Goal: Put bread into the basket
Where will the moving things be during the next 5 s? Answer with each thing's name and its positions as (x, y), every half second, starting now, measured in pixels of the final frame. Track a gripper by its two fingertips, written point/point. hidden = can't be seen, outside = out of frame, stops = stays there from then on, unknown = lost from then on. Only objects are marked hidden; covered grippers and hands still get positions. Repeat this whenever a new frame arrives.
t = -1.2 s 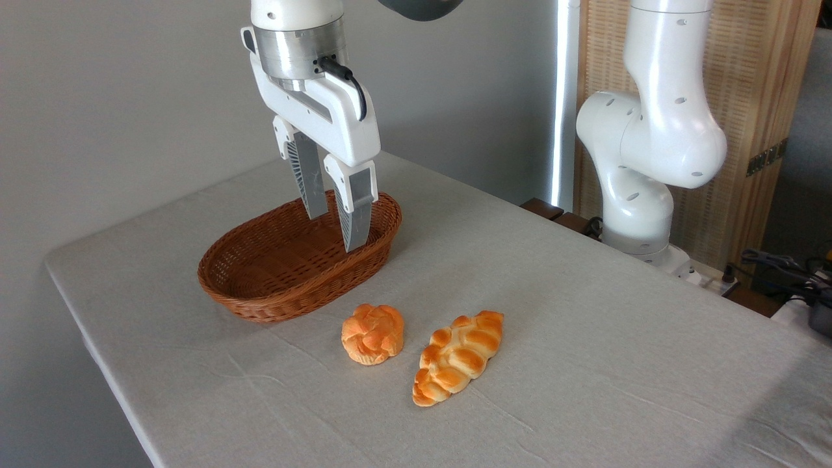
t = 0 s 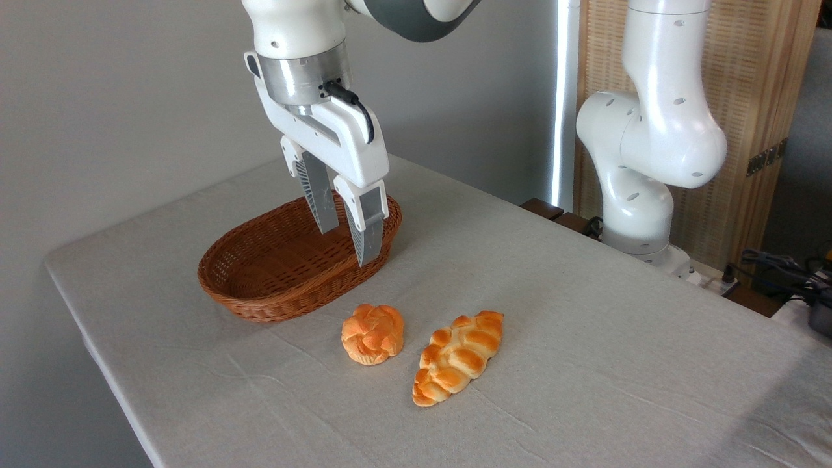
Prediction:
round orange bread roll: (373, 334) (373, 334) (373, 334) (373, 334) (373, 334) (373, 334) (371, 332) (368, 329) (365, 326) (326, 288) (287, 251)
robot gripper: (329, 230)/(369, 263) (328, 236)/(367, 268) (326, 239)/(364, 272) (337, 254)/(370, 287) (346, 279)/(377, 312) (356, 304)/(384, 337) (358, 311)/(380, 338) (359, 314)/(375, 333) (360, 316)/(369, 328) (322, 279)/(331, 290) (284, 243)/(292, 253)

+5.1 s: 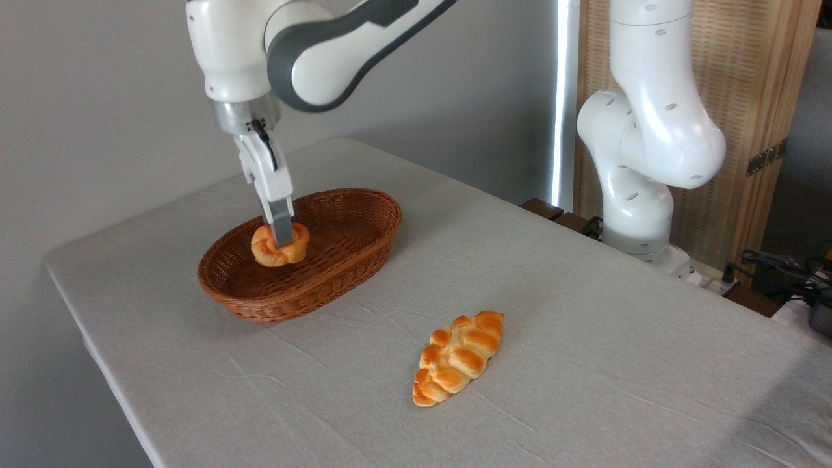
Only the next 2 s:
round orange bread roll: (279, 243) (272, 261) (272, 269) stops
robot gripper: (277, 235)/(285, 246) (265, 245)/(278, 263) (250, 236)/(275, 267) (260, 241)/(293, 275) (307, 261)/(342, 298)

